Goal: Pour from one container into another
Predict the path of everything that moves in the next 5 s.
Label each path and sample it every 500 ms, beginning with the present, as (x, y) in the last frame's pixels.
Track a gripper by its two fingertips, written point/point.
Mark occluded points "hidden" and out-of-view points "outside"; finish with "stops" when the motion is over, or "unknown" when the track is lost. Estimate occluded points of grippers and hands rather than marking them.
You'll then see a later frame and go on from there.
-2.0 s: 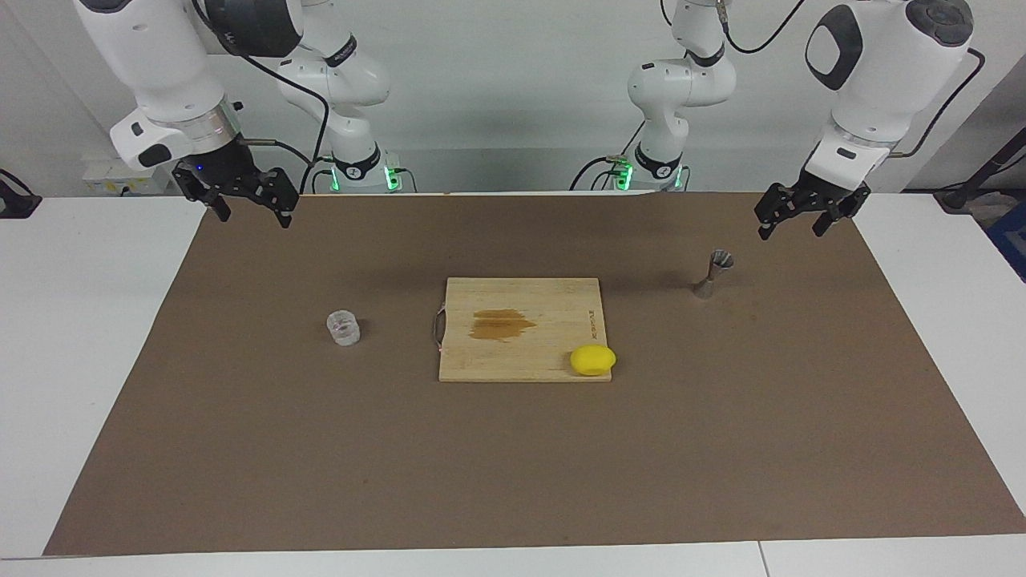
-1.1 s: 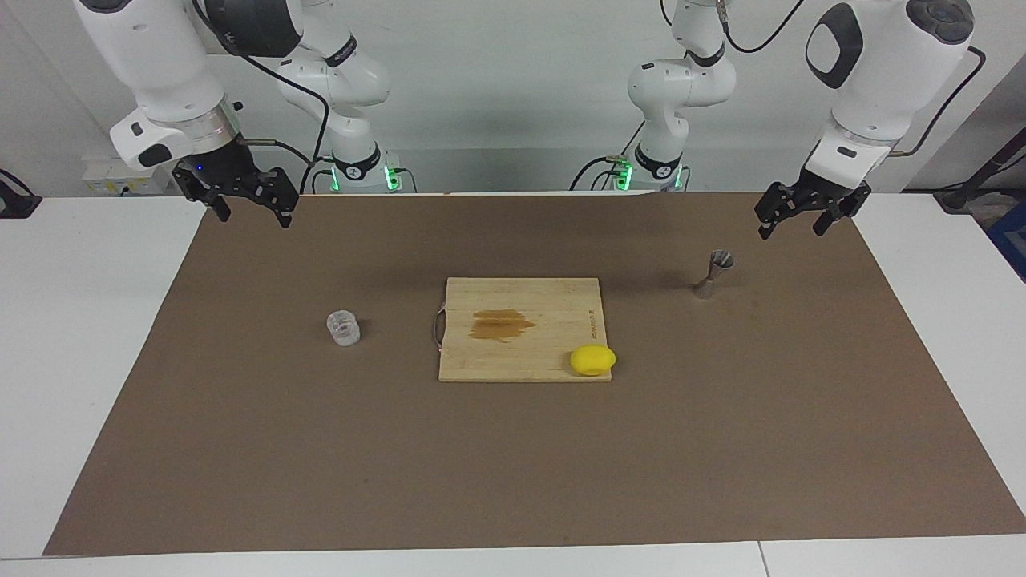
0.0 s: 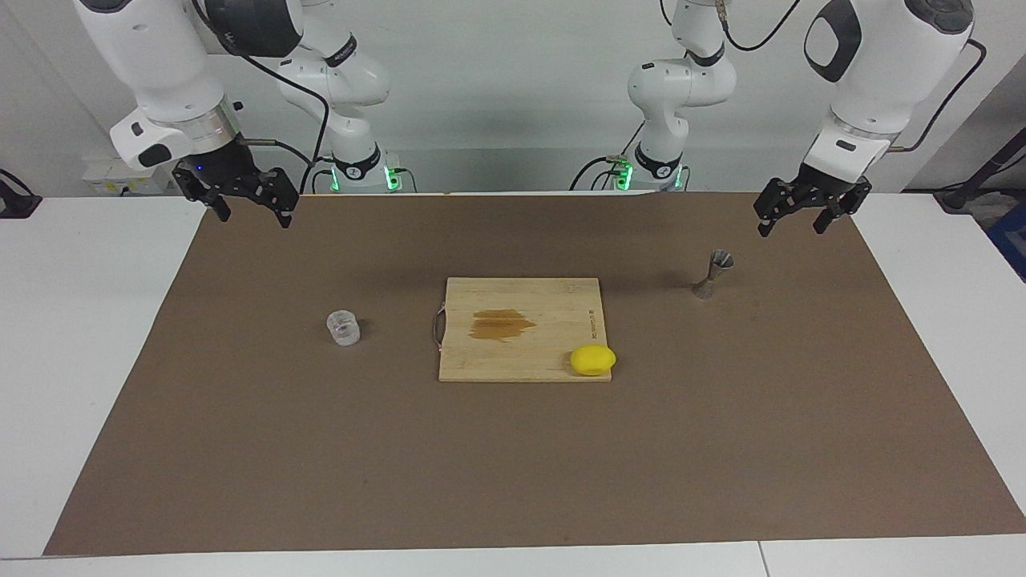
robot's left gripper: (766, 232)/(816, 229) (764, 230)/(816, 228) (797, 218)/(844, 230) (816, 210)/(849, 236) (824, 215)/(845, 250) (799, 238)/(816, 278) (761, 238)/(772, 276) (741, 245)/(755, 279) (734, 245)/(750, 279) (719, 245)/(732, 281) (717, 244)/(728, 276)

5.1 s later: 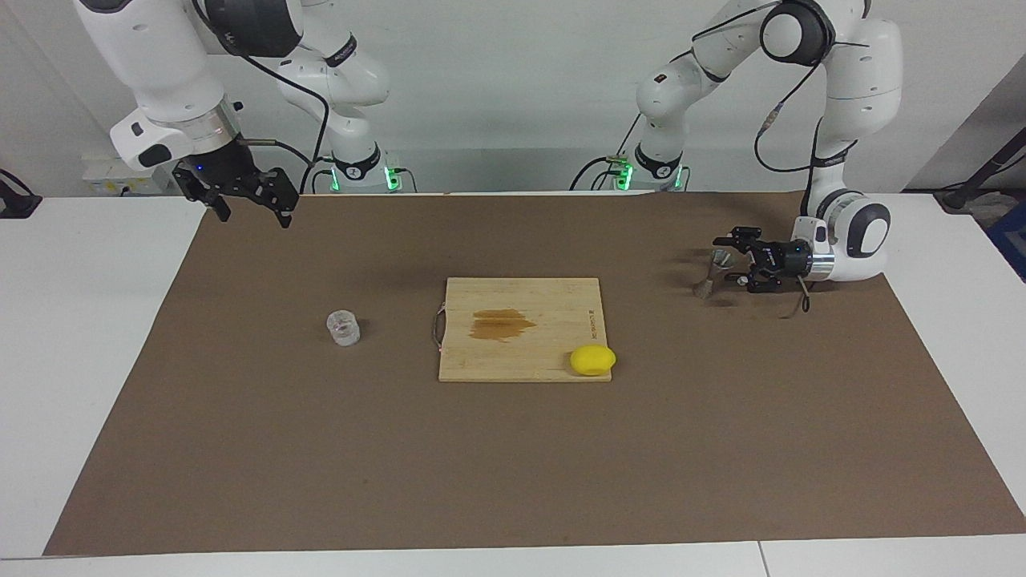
metal jigger: (713, 274) (713, 274) (712, 276) (707, 277) (693, 283) (669, 290) (632, 295) (585, 301) (541, 311) (505, 307) (506, 314)
robot's left gripper: (716, 243)/(727, 276) (711, 244)/(720, 274) (710, 250)/(716, 269) (706, 252)/(711, 272) (694, 259)/(699, 280) (667, 266)/(671, 288) (632, 271)/(635, 295) (582, 277)/(585, 302) (532, 287)/(538, 310) (492, 281)/(499, 302) (490, 291)/(498, 311)

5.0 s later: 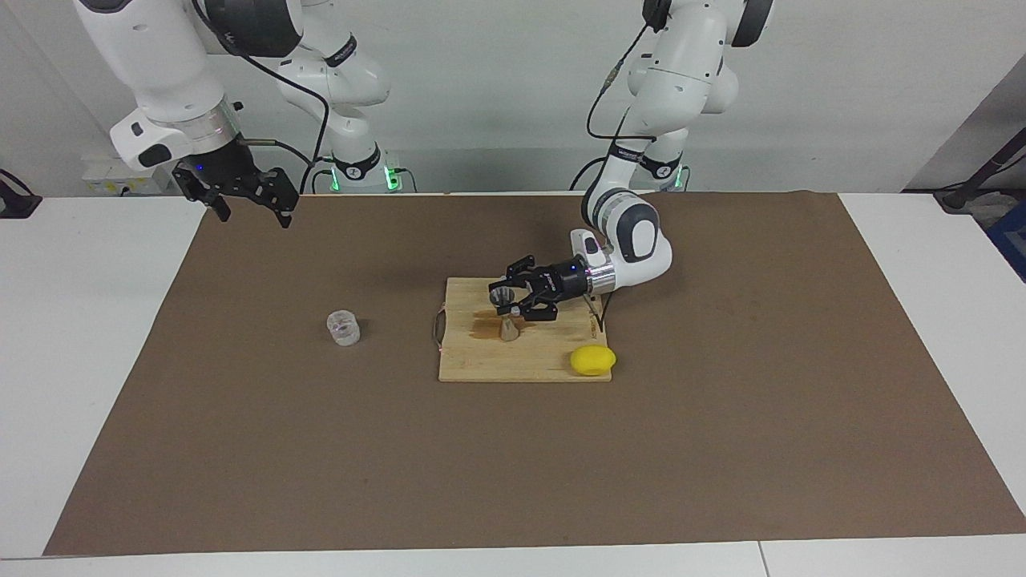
robot's left gripper: (490, 291)/(498, 311) (491, 293)/(500, 315) (511, 294)/(530, 330) (575, 285)/(593, 319) (652, 260)/(666, 293) (761, 223)/(770, 258) (829, 214)/(838, 254) (821, 196)/(843, 242) (803, 164)/(845, 200) (799, 164)/(847, 183) (827, 157)/(880, 157)
robot's right gripper: (228, 216)/(285, 222) (228, 216)/(285, 222) (228, 216)/(285, 222) (228, 216)/(285, 222) (228, 216)/(284, 223) (225, 215)/(269, 230) (256, 240)/(276, 269) (303, 295)/(311, 330) (311, 306)/(310, 342) (332, 312)/(328, 347) (349, 315)/(345, 345)

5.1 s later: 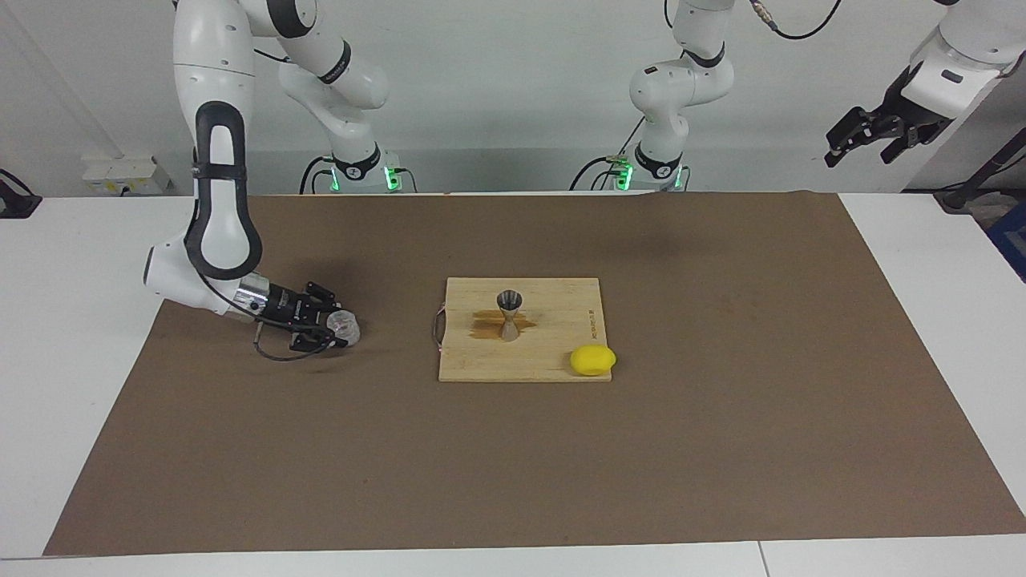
small clear glass: (343, 329) (359, 323) (385, 316) (438, 308) (472, 304) (476, 302) stops
robot's left gripper: (832, 161)/(884, 158) (826, 181)/(875, 170) (812, 213)/(863, 205) (805, 225)/(856, 217) (801, 225)/(852, 218) (783, 222)/(836, 216) (768, 213)/(821, 210) stops
robot's right gripper: (350, 316)/(346, 344) (351, 321)/(348, 341) (392, 311)/(389, 332) (436, 305)/(434, 328) (465, 303)/(466, 325) (479, 296)/(483, 317) (476, 294)/(483, 314) (471, 296)/(480, 315) (476, 294)/(486, 312) (474, 295)/(482, 314) (475, 299)/(481, 319)

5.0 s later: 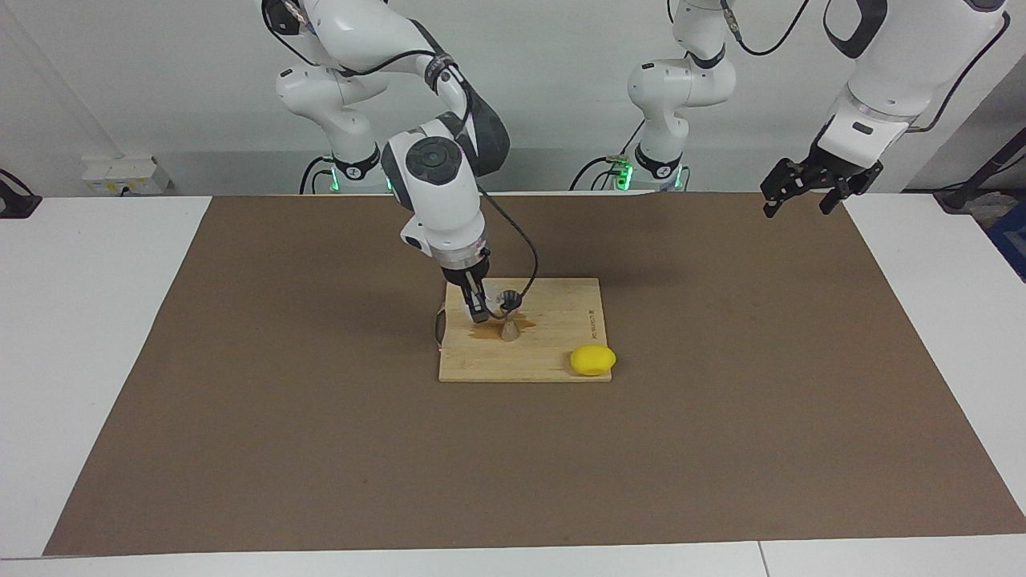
small clear glass: (486, 301) (459, 310) (399, 320) (347, 323) (315, 330) stops
robot's right gripper: (475, 298)/(481, 319) (455, 308)/(459, 330) (400, 317)/(400, 339) (348, 318)/(348, 338) (320, 324)/(319, 344) (310, 318)/(306, 353) (289, 311)/(285, 347) (291, 299)/(311, 328) (293, 306)/(336, 318) (243, 255)/(298, 262) (221, 222)/(281, 225)

